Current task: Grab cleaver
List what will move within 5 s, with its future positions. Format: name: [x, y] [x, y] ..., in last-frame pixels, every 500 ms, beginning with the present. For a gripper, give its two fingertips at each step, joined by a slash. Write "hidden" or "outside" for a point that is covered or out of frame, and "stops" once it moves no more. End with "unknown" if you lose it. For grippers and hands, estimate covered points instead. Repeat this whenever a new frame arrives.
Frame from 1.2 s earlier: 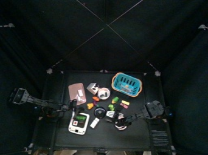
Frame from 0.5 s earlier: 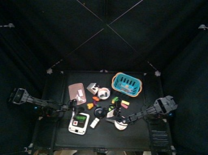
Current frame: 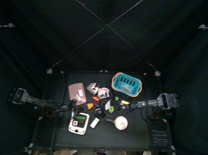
white slotted spatula: [109, 105] [108, 98] [109, 96] [110, 95] [112, 96] [114, 98] [114, 97] [112, 93] [105, 92] [99, 94] [97, 93]
robot's right gripper: [98, 103]/[102, 99] [96, 97]/[100, 93] [97, 98]/[100, 96] [97, 100]/[100, 99] [102, 96]/[105, 95] [104, 95]/[108, 94] [105, 96]/[111, 94] [103, 93]/[108, 90] [96, 93]/[101, 88] [93, 94]/[98, 89] [91, 93]/[96, 87]

